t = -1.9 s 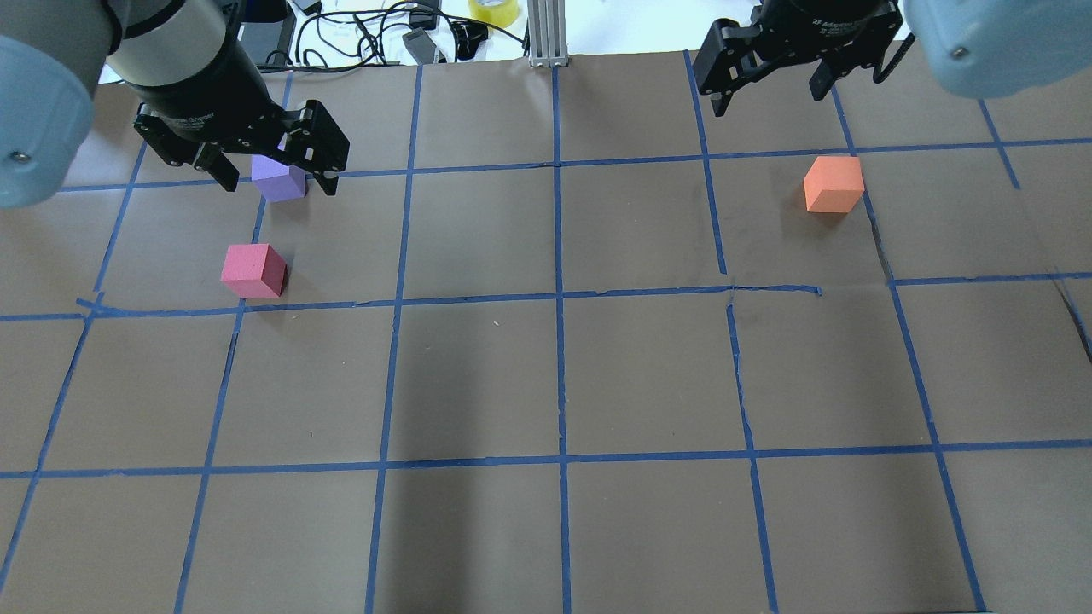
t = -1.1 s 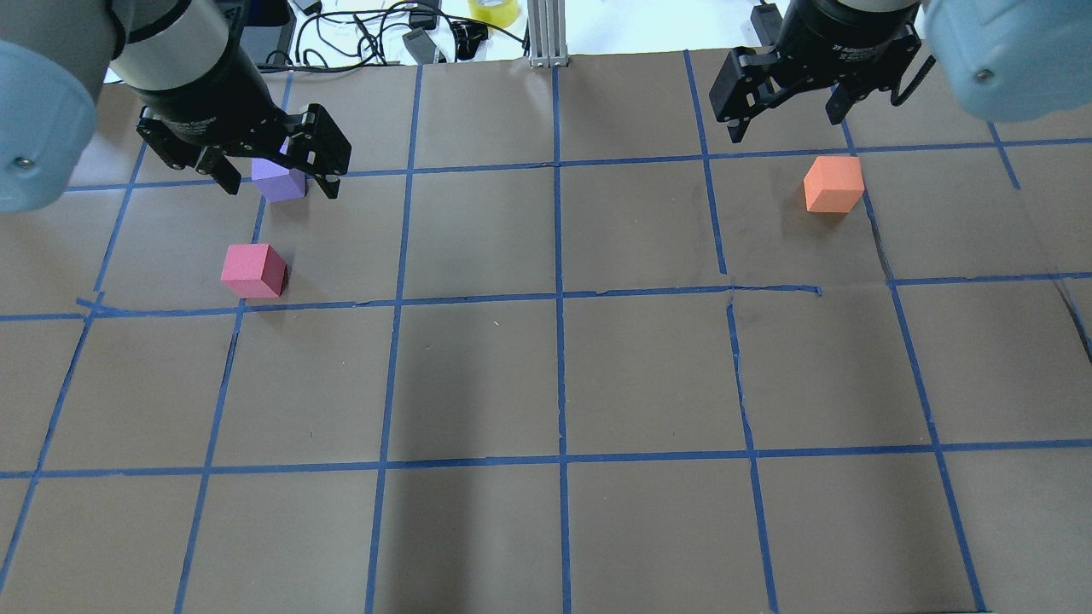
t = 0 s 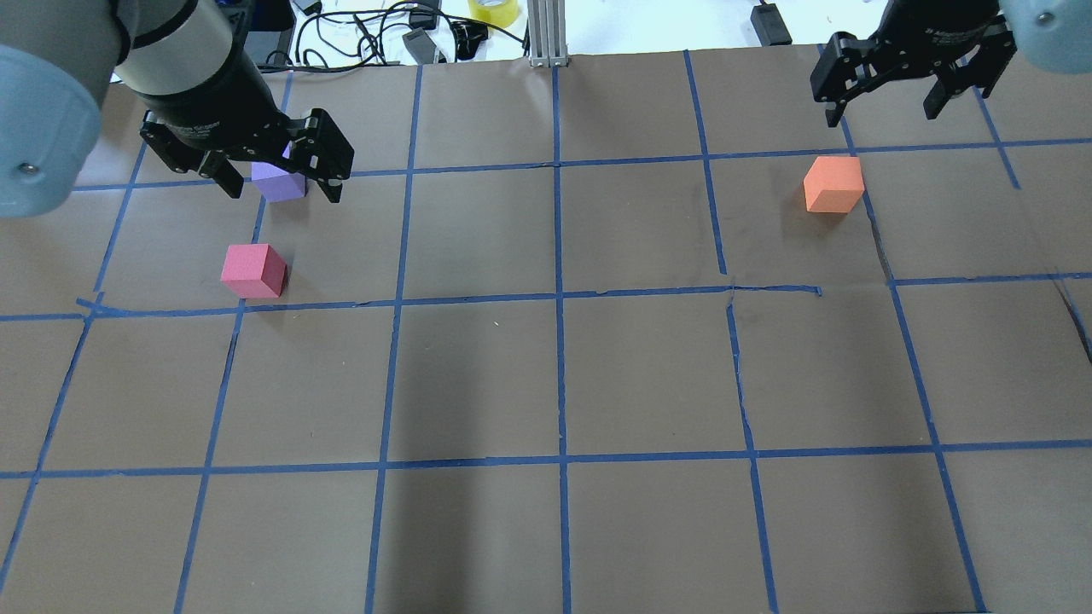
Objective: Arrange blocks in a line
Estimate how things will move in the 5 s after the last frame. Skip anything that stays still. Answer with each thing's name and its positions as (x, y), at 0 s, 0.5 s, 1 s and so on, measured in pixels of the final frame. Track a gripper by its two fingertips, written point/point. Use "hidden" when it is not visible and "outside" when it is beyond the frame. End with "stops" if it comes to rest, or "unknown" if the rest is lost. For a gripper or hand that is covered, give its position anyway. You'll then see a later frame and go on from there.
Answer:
orange block: (833, 184) (833, 184) (833, 184) (833, 184) (833, 184) (833, 184) (819, 180) (745, 171) (659, 166) (587, 180) (549, 192)
robot's left gripper: (245, 192)/(335, 195) (245, 192)/(335, 195) (244, 193)/(334, 196) (245, 198)/(335, 200) (246, 200)/(335, 202) (246, 200)/(335, 202) (244, 199)/(333, 202) (243, 198)/(331, 201) (229, 186)/(319, 189) (219, 181)/(309, 182) (218, 182)/(308, 183)
robot's right gripper: (833, 117)/(924, 110) (812, 160)/(887, 153) (831, 159)/(898, 156) (822, 157)/(882, 158) (813, 171)/(871, 173) (816, 177)/(862, 179) (817, 173)/(854, 173) (752, 158)/(788, 154) (641, 163)/(675, 155) (557, 175)/(590, 167) (531, 190)/(565, 186)

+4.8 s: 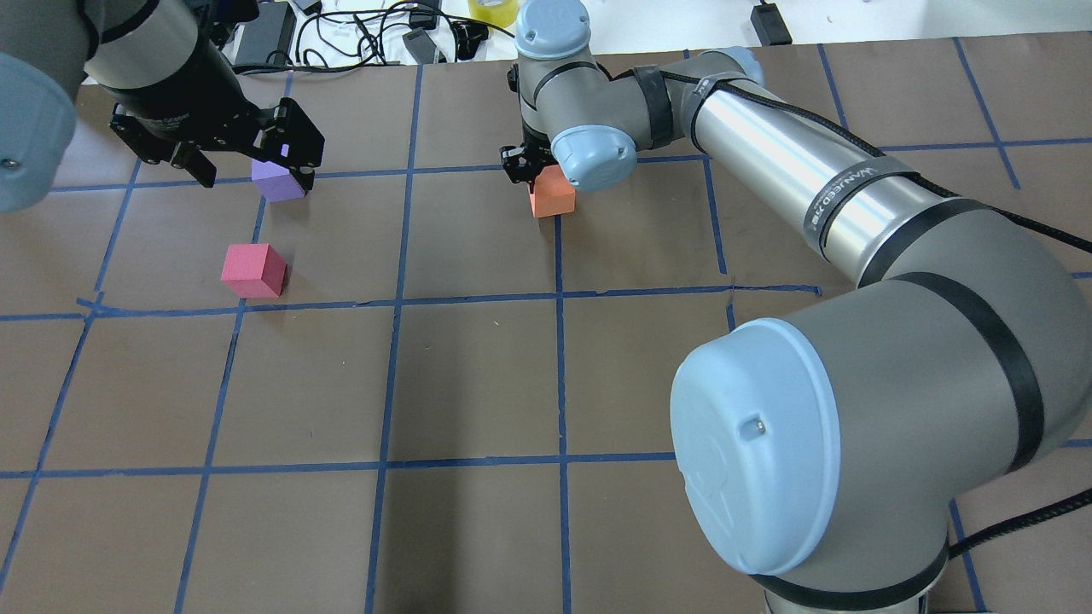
robot's left gripper: (218, 182)/(308, 182) (218, 182)/(307, 183) (217, 182)/(307, 183) (217, 182)/(307, 183) (214, 180)/(304, 181) (216, 178)/(305, 177) (214, 170)/(303, 170) (217, 158)/(306, 157) (311, 144)/(388, 137) (393, 161)/(461, 156) (449, 175)/(510, 168)
robot's right gripper: (538, 185)/(571, 180) (525, 197)/(559, 195) (523, 201)/(556, 200) (522, 202)/(556, 202) (523, 201)/(556, 202) (521, 202)/(561, 202) (514, 189)/(570, 189) (553, 166)/(617, 164) (620, 166)/(697, 161) (676, 194)/(765, 189) (708, 133)/(802, 135)

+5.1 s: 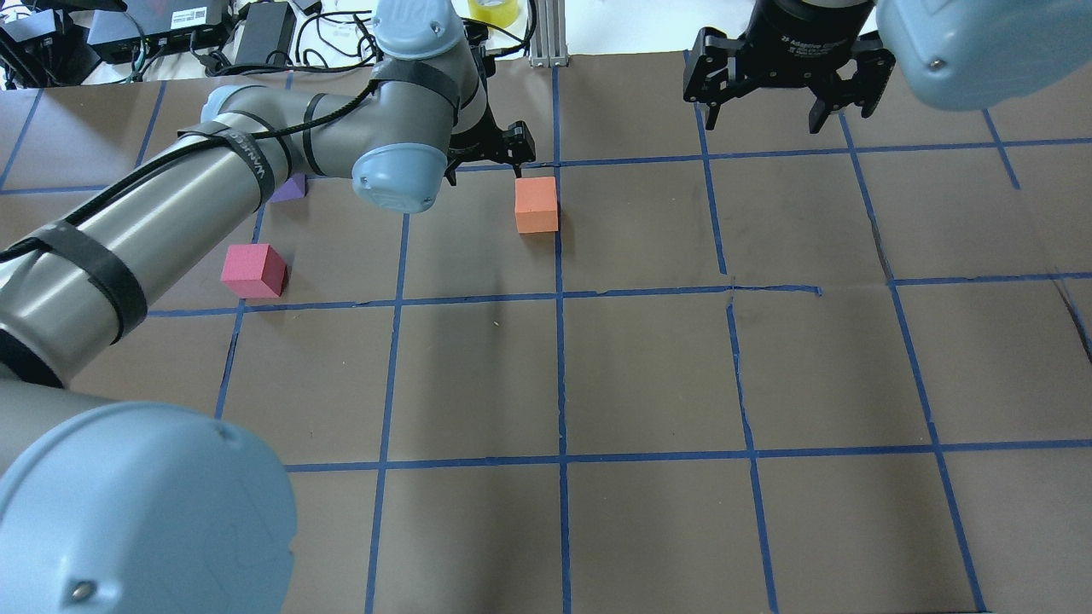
orange block: (536, 205) (536, 205) (537, 205) (537, 207) (536, 208) (536, 208) (523, 196) (473, 176) (374, 168) (313, 176) (289, 188)
robot's left gripper: (456, 178)/(515, 170) (488, 181)/(544, 170) (499, 192)/(553, 182) (504, 190)/(559, 180) (505, 182)/(560, 173) (506, 204)/(561, 197) (520, 210)/(553, 206) (459, 178)/(493, 173) (357, 161)/(393, 158) (279, 188)/(312, 189) (246, 200)/(278, 202)

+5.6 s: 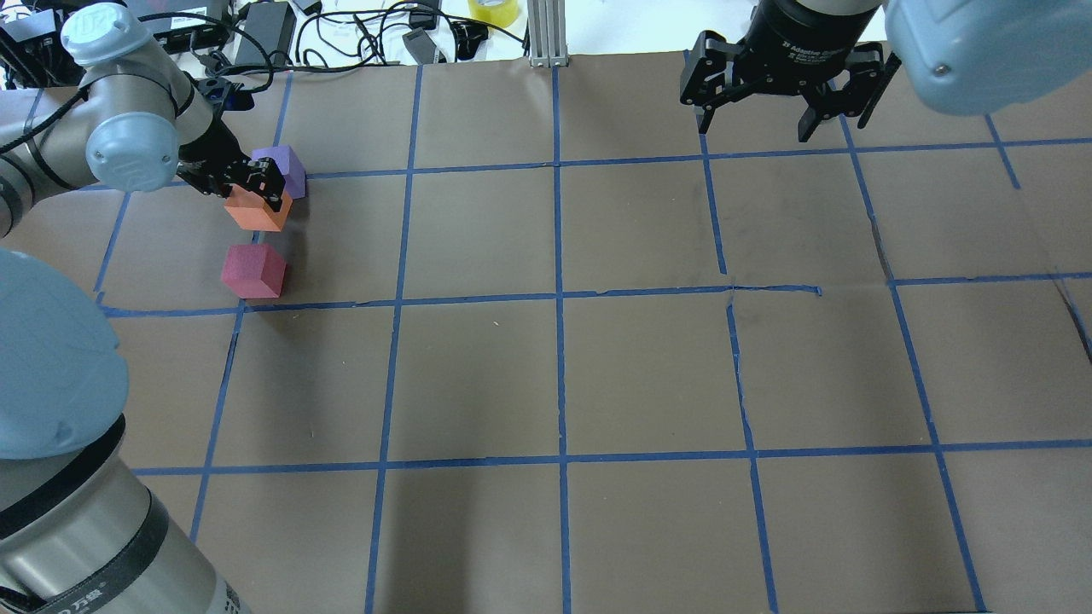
robot's left gripper: (246, 207)/(278, 208) (249, 214)/(280, 214) (252, 220)/(283, 220) (253, 223)/(284, 223) (251, 226)/(282, 227) (249, 226)/(280, 227) (250, 224)/(280, 223) (252, 226)/(282, 225) (248, 225)/(284, 224) (228, 208)/(283, 207) (227, 178)/(291, 182)
robot's right gripper: (707, 125)/(798, 133) (713, 120)/(805, 127) (726, 107)/(820, 112) (740, 82)/(837, 87) (747, 79)/(844, 86) (747, 92)/(844, 98) (749, 108)/(846, 114) stops

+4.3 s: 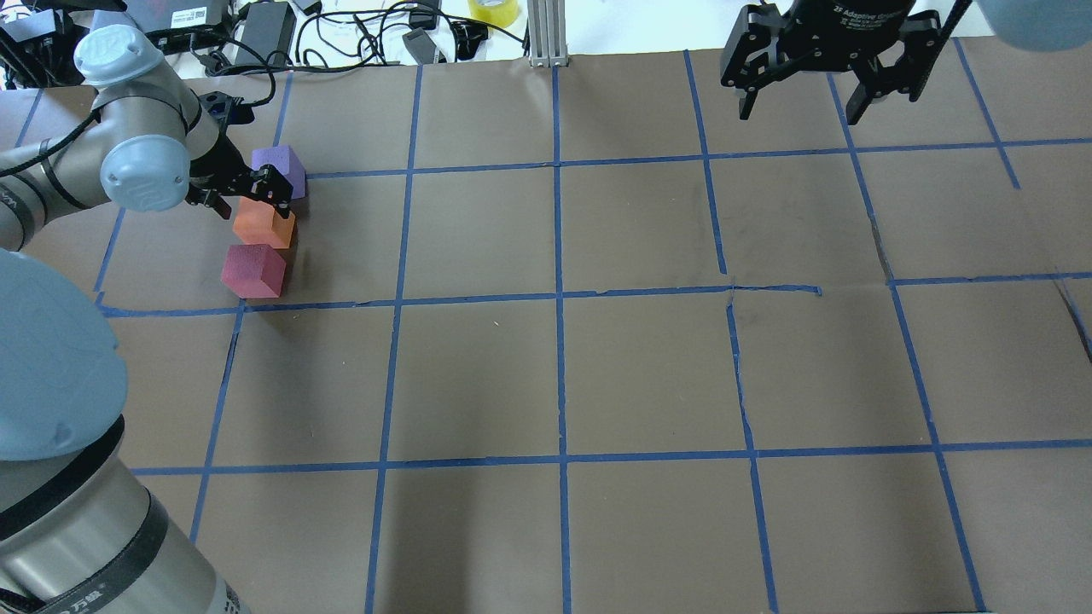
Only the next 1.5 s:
robot's left gripper: (234, 216)/(285, 215) (224, 194)/(284, 194) (236, 164)/(308, 172) (245, 163)/(330, 174)

